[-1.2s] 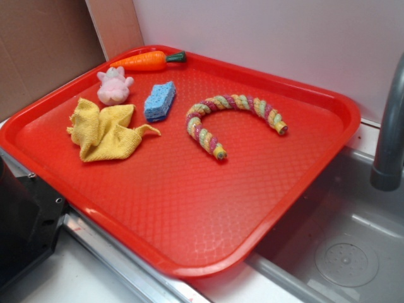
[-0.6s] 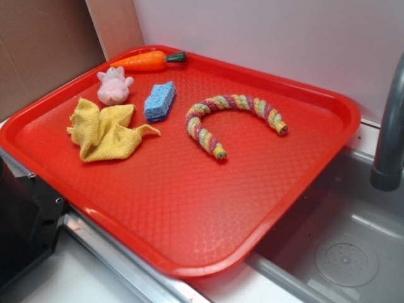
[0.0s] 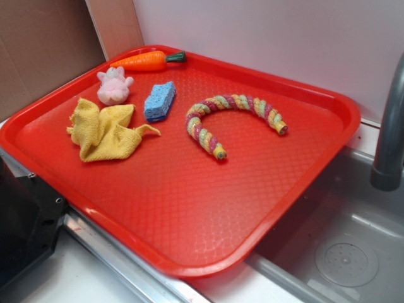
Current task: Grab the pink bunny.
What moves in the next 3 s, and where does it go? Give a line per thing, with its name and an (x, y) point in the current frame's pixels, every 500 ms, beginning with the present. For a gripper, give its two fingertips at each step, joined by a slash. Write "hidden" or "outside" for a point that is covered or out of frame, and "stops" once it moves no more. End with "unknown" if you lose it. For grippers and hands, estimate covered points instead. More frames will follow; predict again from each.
pink plush bunny: (114, 86) (114, 86) (115, 86) (116, 86) (117, 85) (114, 65) (116, 35)
robot's right gripper: outside (67, 28)/(116, 18) (88, 67)/(132, 59) (98, 92)/(139, 85) (108, 99)/(136, 92) (107, 90)/(135, 86) (122, 46)/(151, 46)

